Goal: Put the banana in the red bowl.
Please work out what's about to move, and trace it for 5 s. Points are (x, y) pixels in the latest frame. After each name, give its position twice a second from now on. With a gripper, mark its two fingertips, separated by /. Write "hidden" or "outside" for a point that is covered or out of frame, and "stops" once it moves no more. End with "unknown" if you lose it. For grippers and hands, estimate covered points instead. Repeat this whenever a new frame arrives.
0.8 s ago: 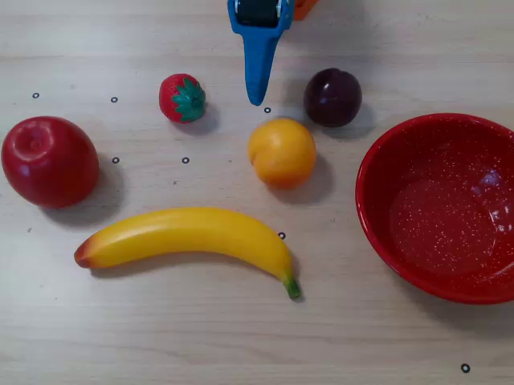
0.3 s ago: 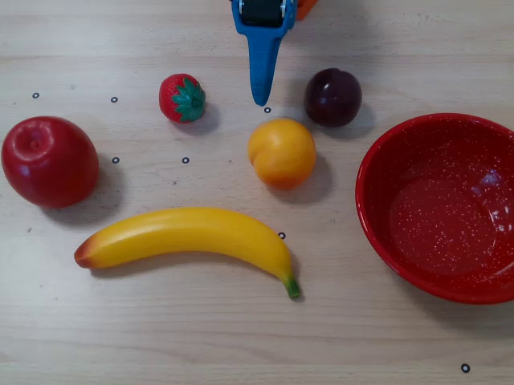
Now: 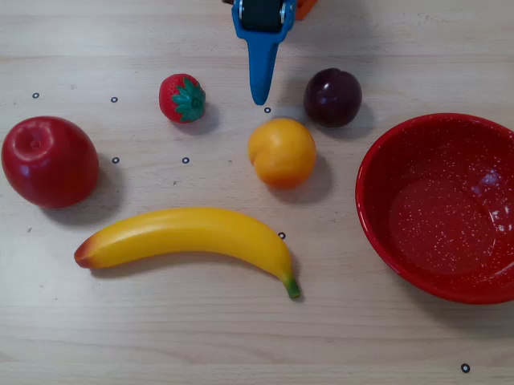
blue robot gripper: (259, 103)/(261, 99) (234, 78)/(235, 73) (217, 79)/(220, 73) (202, 95)/(207, 79) (193, 170)/(200, 112) (184, 245)/(194, 146) (185, 272)/(193, 165) (189, 287)/(194, 182) (192, 303)/(195, 198) (194, 294)/(195, 202) (196, 279)/(195, 202)

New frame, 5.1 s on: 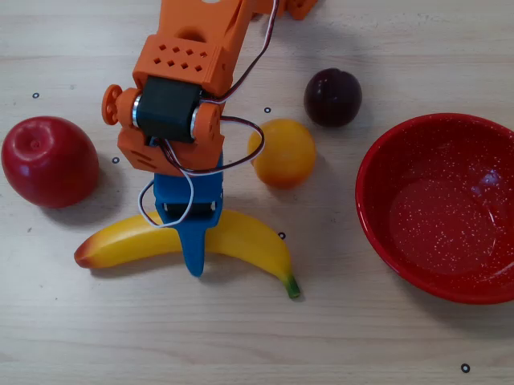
yellow banana: (190, 238) (191, 234) (193, 215) (186, 169) (237, 126) (349, 106) (444, 113) (458, 157) (460, 167) (462, 189) (464, 208)
blue robot gripper: (197, 276)/(195, 202) (195, 259)/(195, 203) (193, 239)/(195, 185) (186, 196)/(191, 141) (238, 156)/(243, 100) (348, 138)/(330, 85) (438, 141)/(396, 95) (455, 183)/(410, 140) (447, 180)/(403, 139) (391, 135)/(368, 106) (331, 96)/(326, 79)

